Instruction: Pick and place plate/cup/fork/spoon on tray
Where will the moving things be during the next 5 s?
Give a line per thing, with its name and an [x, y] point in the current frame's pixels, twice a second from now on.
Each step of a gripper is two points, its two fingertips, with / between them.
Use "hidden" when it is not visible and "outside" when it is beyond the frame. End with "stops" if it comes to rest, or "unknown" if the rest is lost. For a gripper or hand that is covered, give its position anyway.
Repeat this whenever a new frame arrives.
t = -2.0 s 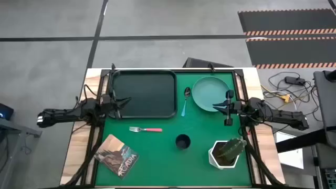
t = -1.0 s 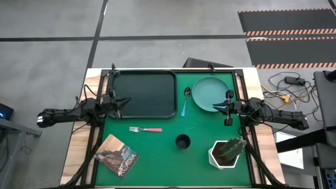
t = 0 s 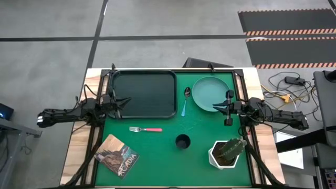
left gripper: [131, 98]/[131, 99] [131, 98]/[131, 99] [130, 97]/[130, 98] [126, 92]/[126, 94] [128, 90]/[128, 91] [143, 97]/[143, 99] [164, 115]/[164, 116] [180, 129]/[179, 132] [181, 131]/[177, 138] [181, 128]/[175, 143] [184, 133]/[178, 148]
right gripper: [213, 104]/[213, 107] [213, 104]/[213, 107] [213, 104]/[213, 107] [214, 103]/[215, 105] [224, 97]/[224, 100] [229, 94]/[229, 96] [230, 92]/[230, 95] stops

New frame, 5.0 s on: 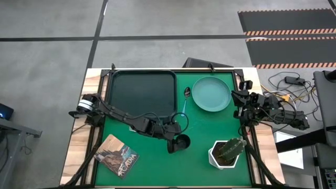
black cup: [183, 142] [182, 142] [181, 143] [174, 130] [156, 106] [137, 88] [125, 77] stops
left gripper: [184, 133]/[178, 148] [183, 135]/[178, 148] [183, 136]/[178, 148] [175, 123]/[172, 136] [155, 100]/[156, 112] [134, 83]/[139, 92] [122, 72]/[129, 81] [122, 72]/[130, 81] [120, 71]/[131, 82] [119, 70]/[130, 80] [118, 68]/[129, 79]

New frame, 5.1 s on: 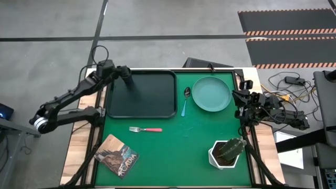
left gripper: [118, 68]/[129, 79] [130, 72]/[137, 81] [151, 88]/[154, 92] [153, 108]/[152, 114] [154, 128]/[150, 136] [149, 127]/[146, 134] [146, 128]/[145, 133] [147, 130]/[146, 132] [150, 129]/[148, 135] [147, 128]/[145, 135] [144, 128]/[142, 135]

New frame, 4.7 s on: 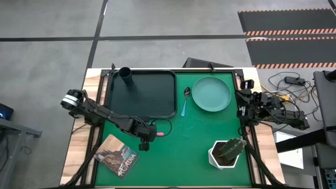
fork with pink handle: [148, 132] [148, 132] [148, 131] [152, 133] [160, 134] [157, 119] [152, 109] [147, 101] stops
left gripper: [145, 128]/[143, 135] [143, 128]/[142, 134] [143, 129]/[142, 133] [146, 131]/[145, 133] [153, 132]/[153, 134] [152, 116]/[151, 117] [148, 105]/[147, 106] [144, 97]/[143, 98] [144, 96]/[143, 97] [145, 95]/[142, 98] [145, 94]/[141, 98]

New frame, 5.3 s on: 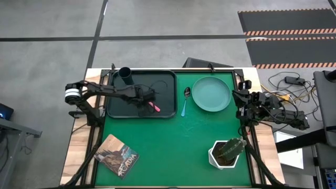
fork with pink handle: [148, 100] [148, 100] [148, 100] [145, 101] [136, 104] [131, 105] [130, 106] stops
left gripper: [145, 93]/[140, 98] [144, 92]/[139, 97] [145, 94]/[141, 98] [143, 98]/[141, 99] [134, 100]/[132, 102] [128, 102]/[127, 103] [127, 103]/[126, 104] [126, 104]/[125, 105] stops

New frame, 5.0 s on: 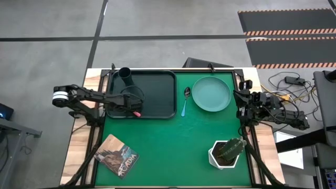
fork with pink handle: [128, 107] [128, 106] [128, 106] [128, 106] [128, 105] [127, 104] [125, 103] [118, 103] stops
left gripper: [126, 102]/[123, 106] [127, 100]/[122, 106] [125, 100]/[121, 105] [124, 100]/[120, 105] [126, 102]/[123, 104] [127, 102]/[125, 103] [126, 102]/[123, 102] [119, 101]/[117, 101] [117, 102]/[115, 102] [119, 102]/[114, 102] [121, 98]/[115, 98]

